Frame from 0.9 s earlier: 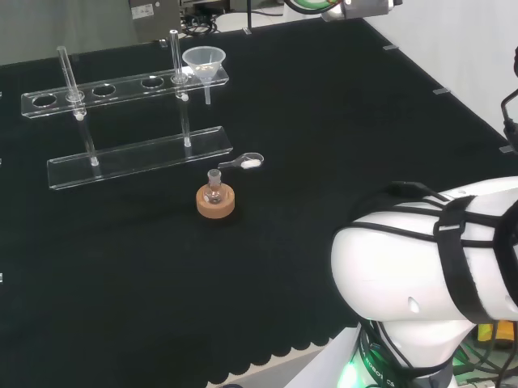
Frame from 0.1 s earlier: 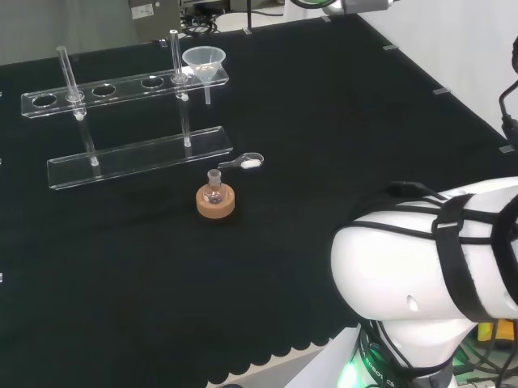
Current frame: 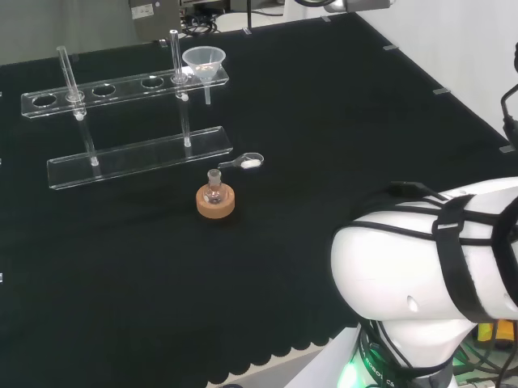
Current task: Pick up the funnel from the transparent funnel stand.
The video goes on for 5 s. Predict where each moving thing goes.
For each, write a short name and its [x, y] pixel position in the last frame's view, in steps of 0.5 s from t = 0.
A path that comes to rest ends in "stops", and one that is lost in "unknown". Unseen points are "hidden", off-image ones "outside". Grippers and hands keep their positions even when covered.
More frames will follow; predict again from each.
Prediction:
robot's hand: outside outside outside outside [214, 6] [204, 26] [193, 42] [188, 52] [190, 55] [191, 59] [186, 57]

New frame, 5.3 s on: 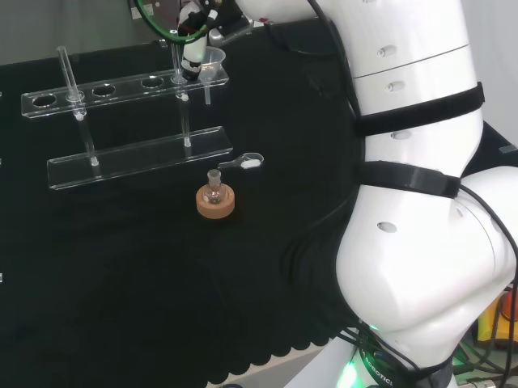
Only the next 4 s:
translucent plastic funnel: [205, 68] [205, 68] [205, 68] [205, 68] [205, 69] [202, 61] [201, 47] [207, 27] [218, 18]
robot's hand: [189, 56] [195, 55] [197, 58] [198, 60] [198, 62] [199, 66] [192, 41] [201, 21] [213, 15]

